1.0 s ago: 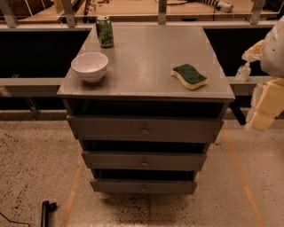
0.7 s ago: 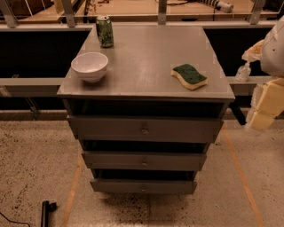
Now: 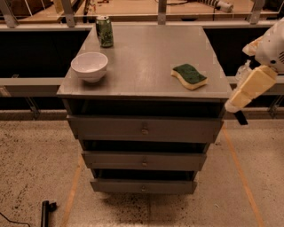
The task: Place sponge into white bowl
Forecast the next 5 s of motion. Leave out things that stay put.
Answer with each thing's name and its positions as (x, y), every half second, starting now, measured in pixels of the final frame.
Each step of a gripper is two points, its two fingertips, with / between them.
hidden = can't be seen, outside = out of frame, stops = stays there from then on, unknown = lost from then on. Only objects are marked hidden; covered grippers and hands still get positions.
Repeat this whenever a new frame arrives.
green and yellow sponge: (189, 77) (189, 77) (189, 77) (189, 77) (189, 77) (189, 77) (189, 77) (189, 77) (187, 77) (184, 75) (181, 71)
robot gripper: (229, 108)/(244, 50) (210, 97)/(237, 55) (194, 98)/(226, 63) (193, 89)/(228, 56) (189, 89)/(224, 58) (185, 88)/(219, 60) (179, 86)/(213, 63) (177, 88)/(207, 68) (179, 85)/(194, 73) (178, 83)/(190, 73) (176, 80)/(187, 69)

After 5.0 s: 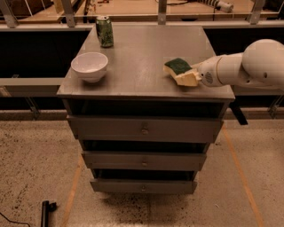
green and yellow sponge: (181, 71) (172, 62) (163, 54) (144, 47) (120, 40) (99, 39) (85, 43) (82, 49) (85, 61) stops
robot gripper: (176, 80)/(187, 69) (168, 71)/(179, 60) (160, 63)/(170, 50) (142, 56)/(153, 43) (120, 50)/(130, 36) (100, 49)/(109, 35) (87, 53)/(95, 39) (81, 56)/(93, 39) (81, 60)/(98, 35) (96, 53)/(124, 28) (123, 41)/(157, 17)

